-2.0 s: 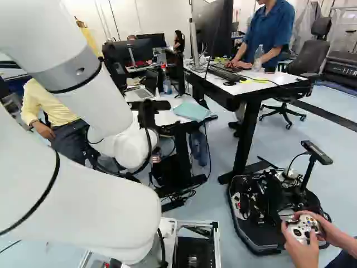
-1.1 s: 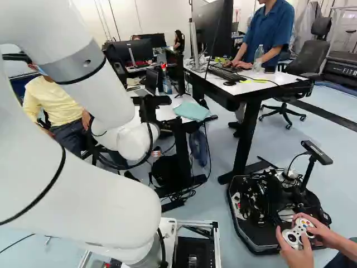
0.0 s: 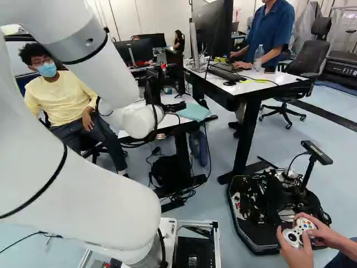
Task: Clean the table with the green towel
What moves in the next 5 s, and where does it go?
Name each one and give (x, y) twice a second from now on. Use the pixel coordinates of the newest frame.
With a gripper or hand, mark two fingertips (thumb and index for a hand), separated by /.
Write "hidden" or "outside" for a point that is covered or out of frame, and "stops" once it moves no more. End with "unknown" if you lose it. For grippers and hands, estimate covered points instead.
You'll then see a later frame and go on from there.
robot's right gripper: (160, 104)/(184, 104) (166, 100)/(190, 100) (173, 97)/(195, 98) (178, 96)/(200, 97) (181, 96)/(202, 97) (181, 95)/(202, 96) (181, 95)/(201, 97) (182, 93)/(202, 96) (183, 94)/(202, 97) (185, 97)/(203, 99) (186, 101)/(204, 104)

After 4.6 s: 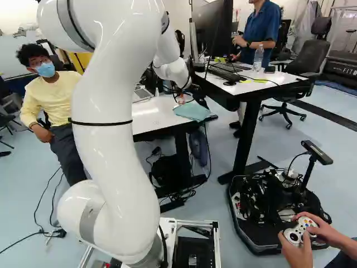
human hand on the left: (306, 233)/(280, 232) (306, 233)/(280, 231) (306, 234)/(281, 230) (306, 234)/(281, 230) (306, 235)/(282, 230) (304, 234)/(282, 230) (300, 233)/(282, 230) (299, 235)/(282, 229) (297, 238)/(282, 228) stops
robot's right gripper: (185, 97)/(204, 100) (186, 101)/(204, 105) (186, 102)/(204, 105) (186, 103)/(204, 106) (185, 105)/(203, 108) (185, 107)/(203, 110) (185, 108)/(204, 109) stops

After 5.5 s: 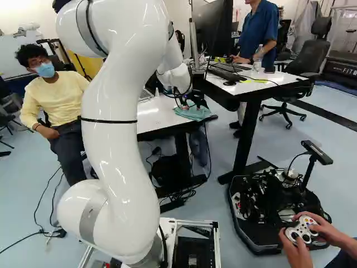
green towel: (192, 111) (192, 111) (192, 111) (192, 111) (192, 110) (192, 109) (191, 108) (190, 107) (187, 105) (183, 101) (178, 95)
robot's right gripper: (189, 108)/(200, 109) (192, 108)/(198, 109) (194, 108)/(196, 108) (194, 108)/(196, 108) (194, 104)/(195, 104) (194, 101)/(195, 101) (193, 99)/(194, 99) (192, 97)/(193, 97) (189, 94)/(190, 94) (185, 91)/(186, 91) (180, 84)/(181, 84)

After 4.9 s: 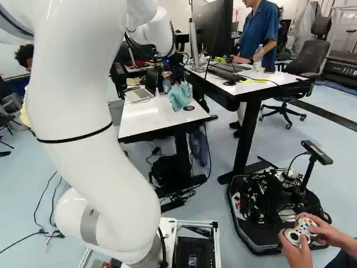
green towel: (180, 96) (174, 93) (168, 94) (161, 96) (154, 98) (152, 100) (151, 102) (152, 107) (153, 110) (153, 113) (153, 116)
robot's right gripper: (181, 86)/(182, 86) (175, 82)/(176, 82) (169, 83)/(170, 83) (161, 85)/(162, 84) (154, 86)/(156, 86) (151, 87)/(152, 87) (152, 90)/(153, 90) (153, 96)/(154, 96) (154, 98)/(155, 98) (153, 102)/(155, 102) (153, 106)/(154, 106)

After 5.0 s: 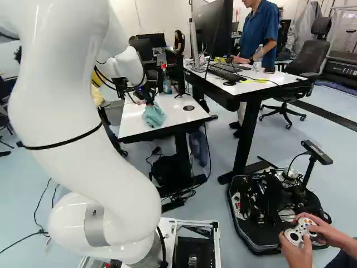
green towel: (153, 116) (153, 118) (152, 119) (152, 119) (152, 119) (152, 120) (152, 120) (152, 121) (152, 122) (152, 124) (157, 125)
robot's right gripper: (153, 106)/(154, 106) (154, 111)/(155, 111) (155, 113)/(156, 113) (155, 113)/(156, 113) (155, 114)/(156, 114) (155, 114)/(156, 114) (155, 116)/(156, 116) (155, 117)/(156, 117) (155, 119)/(156, 119) (154, 119)/(156, 119) (159, 122)/(160, 122)

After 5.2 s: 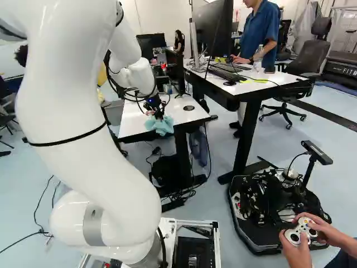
green towel: (160, 125) (160, 121) (156, 119) (150, 121) (152, 124) (158, 126) (162, 122) (159, 121) (157, 120) (155, 119) (155, 117)
human hand on the left: (303, 233)/(283, 230) (303, 235)/(283, 228) (307, 239)/(283, 228) (310, 239)/(283, 228) (309, 237)/(283, 229) (307, 235)/(282, 229) (302, 236)/(283, 228) (303, 235)/(283, 228) stops
robot's right gripper: (163, 121)/(164, 121) (164, 117)/(165, 117) (158, 115)/(159, 115) (151, 118)/(152, 118) (153, 121)/(154, 121) (161, 122)/(162, 121) (164, 118)/(165, 118) (158, 116)/(159, 116) (154, 117)/(155, 117) (153, 115)/(155, 115) (152, 110)/(153, 110)

